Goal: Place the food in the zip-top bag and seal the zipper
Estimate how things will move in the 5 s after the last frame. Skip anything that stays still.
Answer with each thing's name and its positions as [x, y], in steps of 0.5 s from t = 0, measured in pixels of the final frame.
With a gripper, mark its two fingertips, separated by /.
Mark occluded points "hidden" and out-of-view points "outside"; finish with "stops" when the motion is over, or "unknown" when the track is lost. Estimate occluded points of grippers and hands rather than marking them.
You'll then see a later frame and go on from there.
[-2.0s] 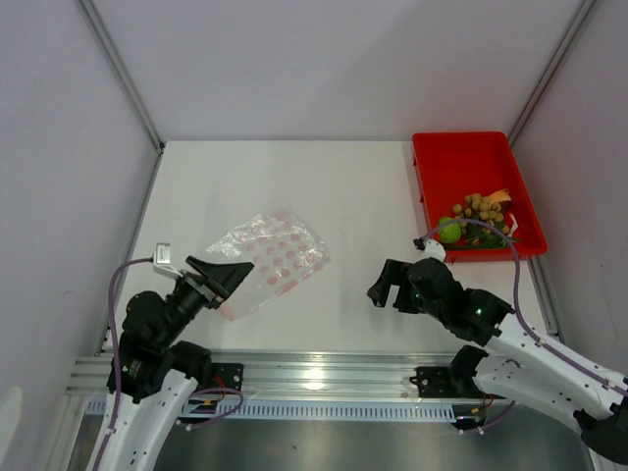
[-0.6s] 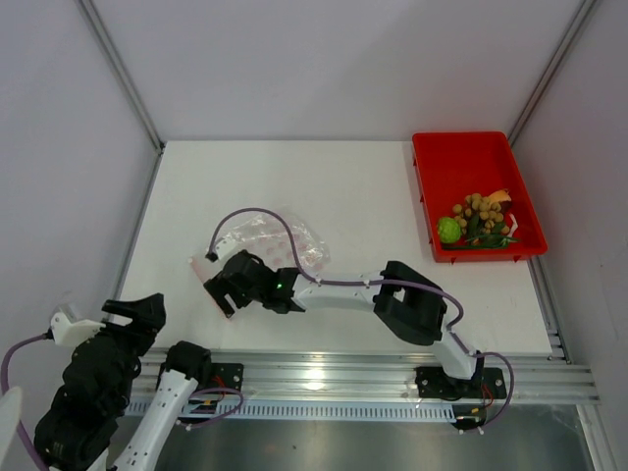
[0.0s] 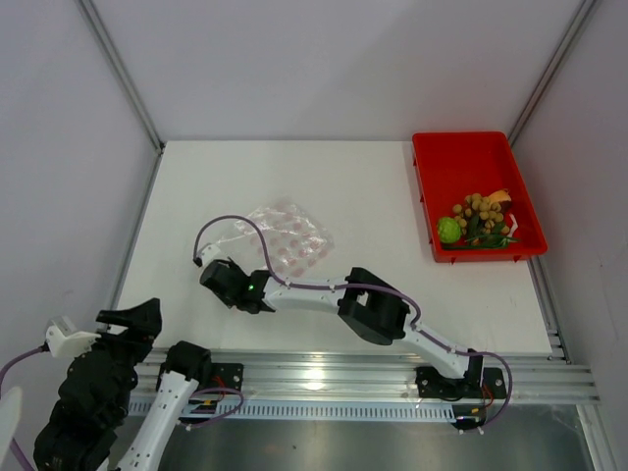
clear zip-top bag with pink dots: [272, 250] [279, 243] [277, 239] [270, 246] [254, 242] [254, 247] [259, 255] [266, 255] [276, 257] [282, 260] [284, 266]
robot's left gripper: [139, 321]/[153, 298] [175, 302]/[192, 287] [220, 285]/[237, 276] [238, 280]/[254, 271] [244, 270]/[244, 270] [232, 250]/[232, 250] [268, 251]/[268, 251] [286, 240]/[286, 240] [304, 241]/[304, 241] [310, 245]/[310, 245] [314, 247]/[314, 247]
robot's right gripper: [229, 291]/[237, 283] [258, 271]/[258, 271] [275, 244]/[275, 244] [267, 262]/[267, 262] [263, 259]/[263, 259] [284, 241]/[284, 241] [301, 256]/[311, 257] [348, 221]/[379, 223] [462, 200]/[491, 220] [472, 210]/[497, 229] [490, 218]/[515, 240]

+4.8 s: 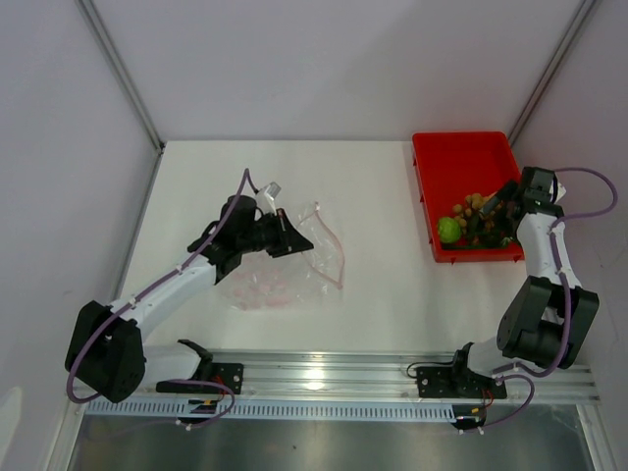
clear zip-top bag with pink dots: [283, 261] [286, 274] [289, 285] [289, 285] [287, 288] [281, 285] [275, 279] [264, 280] stops
green onion: [493, 238] [493, 238] [493, 238] [493, 238] [489, 234] [460, 223] [421, 209] [395, 272] [389, 281] stops
robot's left gripper: [312, 246]/[312, 246] [319, 252]/[319, 252] [322, 274]/[322, 274] [323, 272]/[323, 272] [322, 274]/[322, 274] [313, 277]/[313, 277] [297, 265]/[297, 265] [281, 267]/[281, 267] stops
robot's right gripper: [488, 216]/[513, 238] [500, 218]/[524, 242] [511, 230]/[531, 254] [498, 228]/[512, 248] [495, 237]/[495, 237] [508, 191]/[508, 191] [432, 210]/[432, 210] [396, 274]/[396, 274] [381, 260]/[400, 259] [374, 232]/[409, 234] [353, 251]/[374, 269]

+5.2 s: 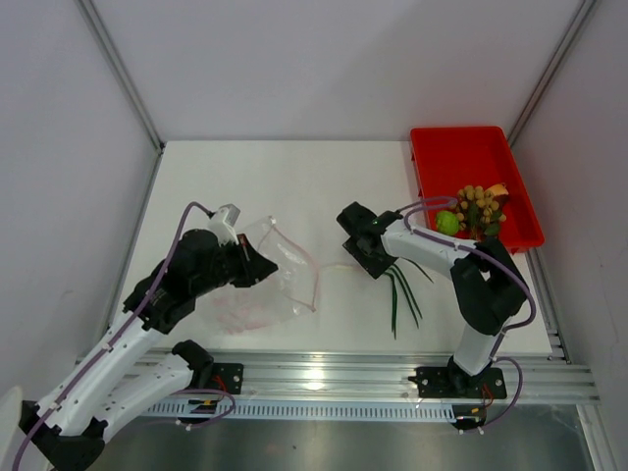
clear zip-top bag with pink dots: [258, 280] [259, 280] [259, 279] [263, 278] [269, 279] [273, 283] [271, 295] [264, 307] [256, 317] [255, 318] [264, 310]
green onion: [389, 281] [390, 273] [388, 263] [368, 238] [346, 267] [333, 276] [338, 273] [339, 283] [339, 299] [342, 307] [352, 306]
robot's left gripper: [276, 266]/[276, 266] [276, 267]/[276, 267] [276, 268]/[276, 268] [284, 262]/[284, 262] [292, 269]/[292, 269] [299, 274]/[299, 274] [304, 281]/[304, 281] [304, 290]/[304, 290] [307, 309]/[307, 309] [307, 308]/[307, 308] [320, 297]/[320, 297]
robot's right gripper: [355, 253]/[372, 270] [367, 263]/[373, 272] [368, 265]/[368, 265] [362, 256]/[362, 256] [344, 299]/[344, 299] [338, 300]/[338, 300] [339, 298]/[339, 298] [340, 307]/[340, 307] [345, 328]/[345, 328] [332, 335]/[339, 327] [326, 331]/[342, 316]

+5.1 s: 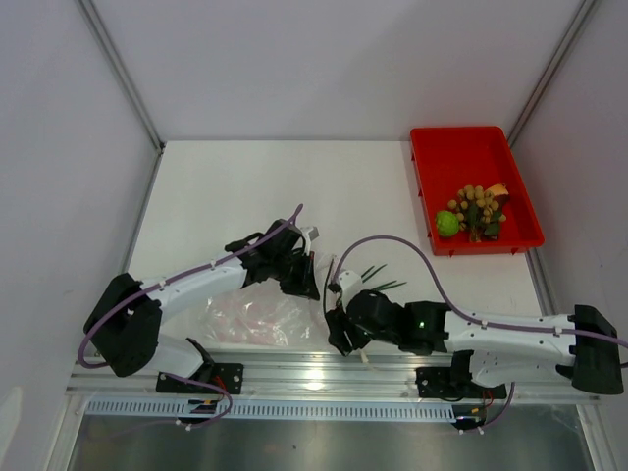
clear zip-top bag with pink dots: [267, 307] [267, 307] [267, 307] [269, 307] [271, 306] [272, 302] [274, 299] [275, 281] [266, 292] [264, 309] [261, 307]
green onion: [354, 305] [354, 303] [354, 303] [352, 301] [348, 298] [339, 299] [326, 303] [327, 301] [330, 290] [332, 284] [326, 286]
robot's left gripper: [319, 298]/[319, 298] [319, 298]/[319, 298] [319, 298]/[319, 298] [319, 298]/[319, 298] [319, 298]/[319, 298] [323, 293]/[323, 293] [322, 300]/[322, 300] [331, 311]/[331, 311] [324, 303]/[324, 303] [310, 289]/[310, 289] [308, 289]/[308, 289]
robot's right gripper: [330, 340]/[346, 325] [358, 361]/[374, 352] [359, 356]/[369, 352] [364, 355]/[364, 355] [366, 346]/[366, 346] [359, 345]/[359, 345] [344, 342]/[344, 342] [344, 332]/[344, 332] [357, 331]/[357, 331] [360, 336]/[360, 336] [347, 328]/[347, 328]

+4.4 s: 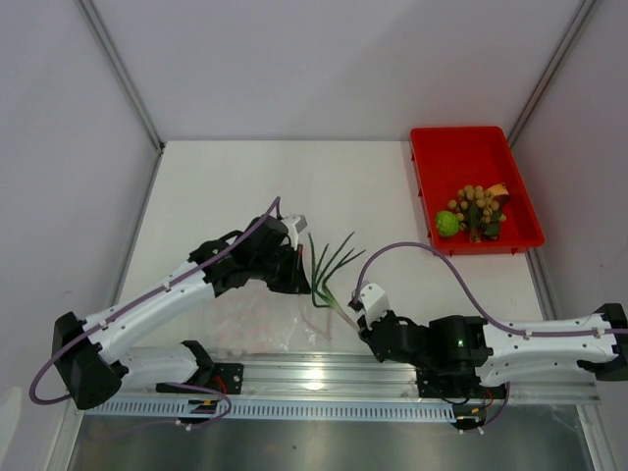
clear zip-top bag with pink dots: [265, 309] [262, 307] [258, 305] [255, 303] [253, 301] [251, 298] [253, 300] [255, 297] [261, 284] [263, 281] [270, 275]
green onion: [333, 284] [327, 285] [322, 287] [317, 289] [312, 292] [309, 296] [319, 278] [324, 270] [325, 272] [331, 242] [348, 231]
robot's left gripper: [310, 291]/[310, 291] [310, 290]/[310, 290] [303, 283]/[303, 283] [310, 282]/[310, 282] [313, 290]/[313, 290] [321, 295]/[321, 295] [314, 283]/[314, 283] [315, 275]/[315, 275] [315, 258]/[315, 258] [313, 262]/[313, 262] [302, 260]/[302, 260]
robot's right gripper: [362, 334]/[362, 334] [349, 331]/[349, 331] [349, 330]/[349, 330] [335, 330]/[335, 330] [334, 324]/[334, 324] [334, 331]/[334, 331] [352, 314]/[352, 314] [355, 306]/[355, 306] [356, 301]/[356, 301] [368, 285]/[368, 285] [378, 274]/[378, 274]

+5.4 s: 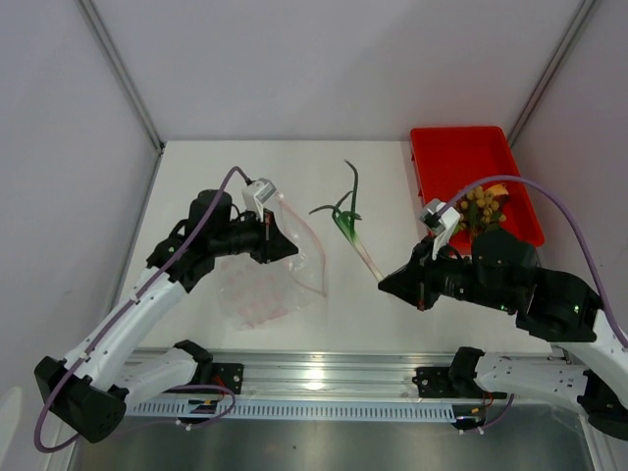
clear zip-top bag with pink dots: [272, 267] [282, 251] [292, 242] [298, 249] [298, 255] [297, 258] [297, 260] [295, 261] stops
green onion: [348, 224] [338, 238] [331, 256] [326, 279] [318, 291] [325, 279] [328, 280] [334, 285] [339, 288] stops
robot's left gripper: [297, 249]/[297, 249] [297, 235]/[297, 235] [300, 234]/[300, 234] [300, 245]/[300, 245] [300, 254]/[300, 254] [298, 258]/[298, 258] [297, 259]/[297, 259] [293, 261]/[293, 261] [291, 263]/[291, 263] stops
robot's right gripper: [379, 282]/[379, 282] [367, 303]/[367, 303] [366, 317]/[366, 317] [375, 340]/[375, 340] [364, 346]/[364, 346] [366, 326]/[366, 326] [371, 329]/[371, 329] [383, 333]/[383, 333] [390, 337]/[390, 337] stops

